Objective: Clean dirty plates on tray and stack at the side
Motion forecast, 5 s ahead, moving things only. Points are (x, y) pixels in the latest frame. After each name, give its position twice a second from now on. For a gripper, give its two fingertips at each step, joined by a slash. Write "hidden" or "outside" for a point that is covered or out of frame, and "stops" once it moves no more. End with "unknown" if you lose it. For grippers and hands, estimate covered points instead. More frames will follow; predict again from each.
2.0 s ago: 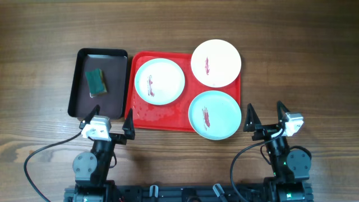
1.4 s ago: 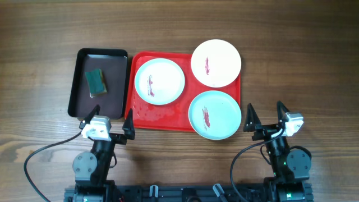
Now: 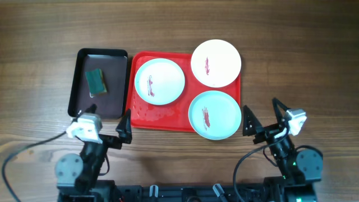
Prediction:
robot's left gripper: (96, 104)/(127, 109) (92, 96)/(125, 97) (95, 83)/(127, 79) (87, 84)/(116, 71) (81, 81)/(97, 71) (88, 81)/(102, 74) (92, 80)/(102, 75) (93, 85)/(103, 80) (95, 89)/(106, 84) (95, 85)/(105, 79) (100, 84)/(100, 84)
robot's right gripper: (245, 106)/(272, 99) (242, 86)/(269, 82) (235, 66)/(261, 65) (204, 67)/(228, 66) (196, 69)/(220, 69) (197, 70)/(221, 71) stops

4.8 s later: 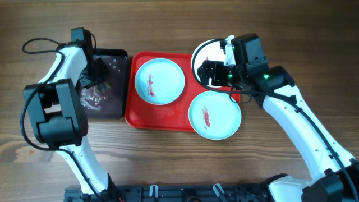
green and yellow sponge: (101, 84) (99, 83) (102, 78) (110, 73) (124, 70) (132, 68) (135, 68) (139, 68) (139, 68) (140, 69) (145, 85)
light blue plate: (160, 81) (160, 81) (160, 81) (160, 81) (161, 82) (162, 82) (163, 82) (163, 82) (160, 84) (157, 88) (156, 89)
robot's left gripper: (100, 82)/(100, 82) (95, 80)/(95, 80) (99, 72)/(99, 72) (110, 67)/(111, 67) (123, 61)/(123, 61) (136, 58)/(136, 58) (137, 60)/(137, 60) (138, 59)/(138, 59) (138, 60)/(138, 60) (139, 61)/(139, 61) (145, 81)/(145, 81)
robot's right gripper: (199, 72)/(222, 73) (191, 72)/(210, 73) (178, 74)/(194, 76) (180, 80)/(189, 81) (181, 87)/(181, 87) (175, 86)/(182, 86) (184, 79)/(193, 79) (186, 83)/(191, 83) (184, 83)/(185, 83) (180, 87)/(181, 87) (179, 87)/(179, 87)

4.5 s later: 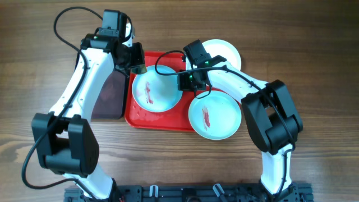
green and yellow sponge: (140, 69) (145, 85) (156, 95) (157, 94) (155, 90) (164, 95) (156, 87) (168, 97) (164, 88) (156, 81) (170, 89)
light blue plate: (157, 88) (156, 89) (158, 88) (160, 87) (160, 85) (160, 85) (160, 85) (160, 85) (161, 83) stops
robot's left gripper: (139, 61)/(139, 61) (145, 81)/(145, 81) (154, 94)/(154, 94) (158, 86)/(158, 86) (146, 88)/(146, 88) (168, 93)/(168, 93) (146, 83)/(147, 83) (169, 96)/(169, 96) (172, 75)/(173, 75) (145, 83)/(145, 83) (171, 94)/(172, 94)
robot's right gripper: (180, 87)/(181, 87) (179, 87)/(179, 87) (181, 84)/(181, 84) (183, 82)/(183, 83) (183, 82)/(183, 82) stops

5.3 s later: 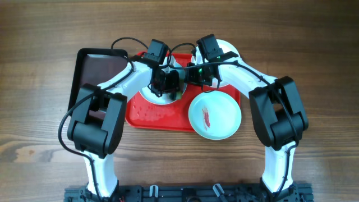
green and yellow sponge: (177, 93) (162, 82) (158, 92) (171, 89) (157, 76) (144, 75) (124, 74) stops
light blue plate: (163, 81) (162, 82) (161, 84) (162, 83) (162, 81) (160, 82) (165, 83) (175, 76) (175, 73) (178, 51) (170, 77)
robot's left gripper: (178, 89)/(178, 89) (154, 71)/(154, 71) (158, 95)/(158, 95) (178, 83)/(178, 83) (150, 76)/(150, 76) (145, 79)/(145, 79) (120, 67)/(120, 67) stops
robot's right gripper: (185, 80)/(186, 80) (185, 80)/(186, 80) (184, 81)/(184, 81) (185, 80)/(186, 80) (185, 80)/(185, 80) (185, 81)/(185, 82) (190, 81)/(190, 81) (200, 71)/(200, 71) (198, 67)/(198, 67) (196, 53)/(196, 53) (189, 71)/(189, 71)

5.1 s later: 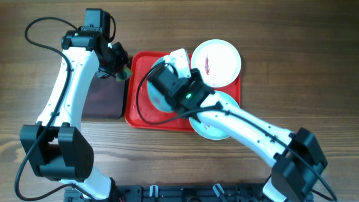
green and yellow sponge: (123, 74) (123, 74) (123, 74) (124, 73) (132, 72) (146, 84) (152, 85) (152, 79) (155, 74) (164, 77) (166, 83)
light blue plate: (167, 84) (160, 94) (158, 96) (158, 95) (158, 86) (159, 84) (160, 82) (160, 80) stops
robot's left gripper: (120, 67)/(121, 67) (120, 67)/(121, 67) (121, 67)/(121, 67) (121, 67)/(121, 67) (130, 66)/(130, 65) (148, 83)/(148, 83) (156, 94)/(156, 94) (143, 84)/(143, 84) (146, 69)/(147, 69) (169, 79)/(169, 79) (156, 64)/(157, 64)
robot's right gripper: (187, 73)/(187, 73) (176, 87)/(183, 86) (176, 80)/(186, 78) (177, 84)/(178, 84) (182, 86)/(182, 86) (184, 85)/(185, 85) (184, 85)/(185, 85) (184, 85)/(185, 85) (185, 83)/(186, 83) stops

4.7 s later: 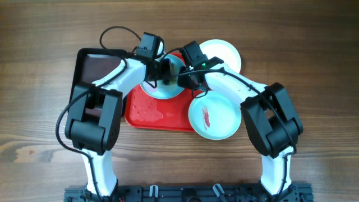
green and yellow sponge: (169, 78) (164, 86) (156, 88) (138, 73) (128, 69) (126, 70) stops
light blue plate: (163, 76) (162, 80) (160, 83) (159, 83) (164, 87) (174, 74) (175, 76) (173, 83) (171, 90) (224, 73) (274, 68)
robot's left gripper: (168, 71)/(168, 71) (149, 73)/(149, 73) (164, 90)/(164, 90) (132, 62)/(132, 62) (125, 63)/(125, 63) stops
robot's right gripper: (186, 83)/(186, 83) (185, 83)/(185, 83) (184, 84)/(184, 84) (180, 84)/(184, 84) (186, 88)/(186, 88) (204, 69)/(204, 69) (200, 63)/(200, 63) (199, 58)/(199, 58) (192, 77)/(192, 77) (245, 64)/(245, 65) (305, 79)/(305, 79)

